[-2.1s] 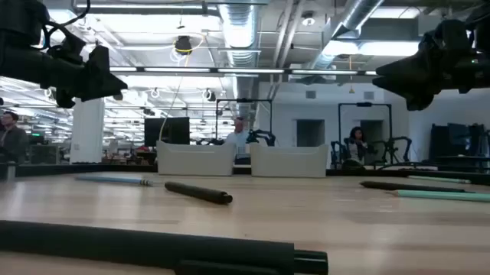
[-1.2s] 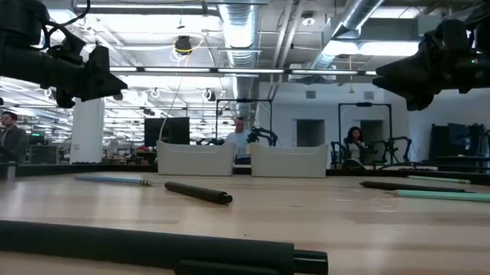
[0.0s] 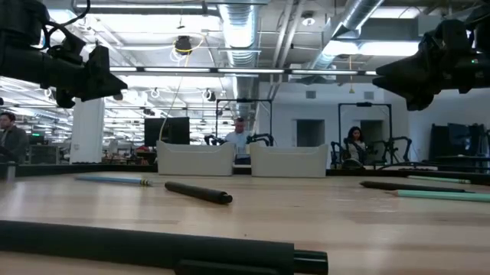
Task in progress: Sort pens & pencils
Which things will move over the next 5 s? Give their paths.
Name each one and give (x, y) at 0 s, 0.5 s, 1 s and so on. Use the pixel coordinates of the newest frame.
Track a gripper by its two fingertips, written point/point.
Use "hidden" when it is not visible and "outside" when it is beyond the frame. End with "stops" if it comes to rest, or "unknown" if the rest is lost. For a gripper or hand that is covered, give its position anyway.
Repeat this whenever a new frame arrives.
robot's right gripper: (375, 73)/(372, 83) (375, 73)/(372, 83) (375, 73)/(372, 83) (375, 73)/(372, 83) (374, 74)/(371, 83) (383, 27)/(378, 40) (387, 18)/(382, 31) (393, 1)/(387, 20) outside outside/(357, 6) (349, 22)/(355, 40)

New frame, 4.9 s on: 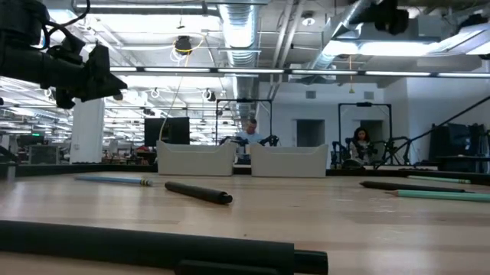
robot's right gripper: (348, 8)/(351, 28) (351, 53)/(359, 69) (371, 97)/(381, 107) (386, 137)/(394, 142) (410, 151)/(417, 158) (456, 150)/(455, 158) (483, 180)/(479, 182) outside (479, 200)/(467, 194) (487, 201)/(477, 197) (486, 200)/(482, 199)

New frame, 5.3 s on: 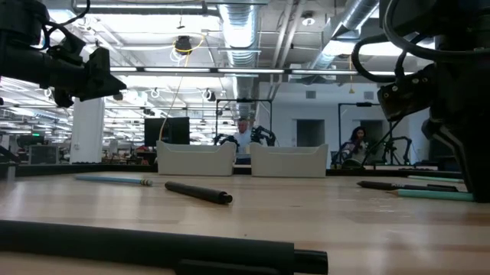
mint green pencil: (443, 196) (440, 193) (438, 191) (426, 173) (353, 138) (316, 118) (286, 105) (287, 123) (291, 147) hidden hidden
robot's right gripper: (485, 200)/(483, 199) (480, 198)/(478, 198) (457, 190)/(455, 190) (420, 171)/(418, 172) (337, 133)/(337, 134) (297, 105)/(298, 106) (283, 96)/(284, 96) (281, 115)/(282, 115) (288, 146)/(289, 146) (292, 150)/(292, 149) (291, 150)/(292, 149)

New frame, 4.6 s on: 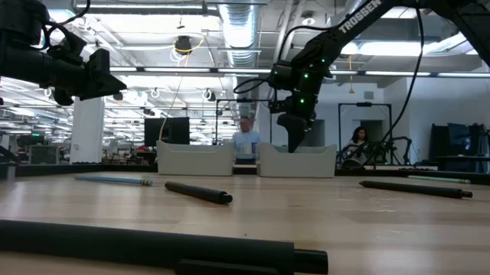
robot's right gripper: (291, 150)/(292, 149) (291, 150)/(292, 149) (293, 131)/(296, 131) (315, 102)/(318, 103) (340, 94)/(343, 94) (338, 85)/(341, 87) (332, 85)/(335, 87) (364, 134)/(369, 134) (394, 157)/(405, 158) (380, 157)/(395, 158) (381, 174)/(399, 175)

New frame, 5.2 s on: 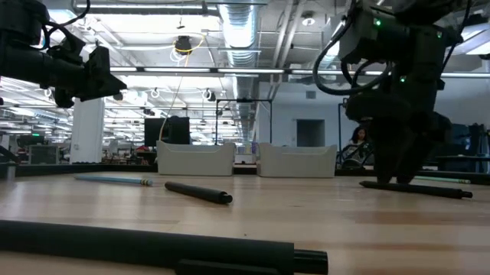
black pen: (416, 189) (416, 189) (416, 189) (416, 189) (416, 189) (417, 189) (420, 189) (423, 189) stops
robot's right gripper: (381, 182)/(400, 185) (383, 186)/(402, 189) (391, 189)/(409, 190) (399, 191)/(417, 191) (400, 191)/(417, 192) (401, 192)/(417, 192) (404, 191)/(414, 191) (407, 192)/(417, 192) (410, 192)/(417, 192) (412, 192)/(416, 192) (409, 191)/(413, 191)

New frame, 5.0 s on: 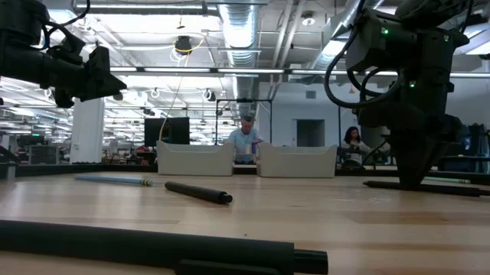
black pen: (426, 188) (426, 188) (410, 175) (353, 136) (300, 99) (262, 71) (247, 45) (247, 44) (248, 43) stops
robot's left gripper: (120, 93)/(126, 89) (120, 93)/(126, 89) (120, 93)/(126, 89) (120, 93)/(126, 89) (120, 93)/(126, 89) (120, 93)/(126, 89) (120, 93)/(126, 89) (120, 93)/(126, 89) (127, 86)/(133, 78) (136, 81)/(137, 63) (135, 81)/(137, 63)
robot's right gripper: (409, 191)/(413, 191) (408, 191)/(412, 191) (387, 174)/(391, 175) (341, 137)/(344, 139) (289, 96)/(292, 99) (253, 65)/(255, 68) (245, 37)/(247, 40) (247, 37)/(249, 39) (246, 37)/(248, 39) (246, 37)/(248, 39) (243, 34)/(245, 36)

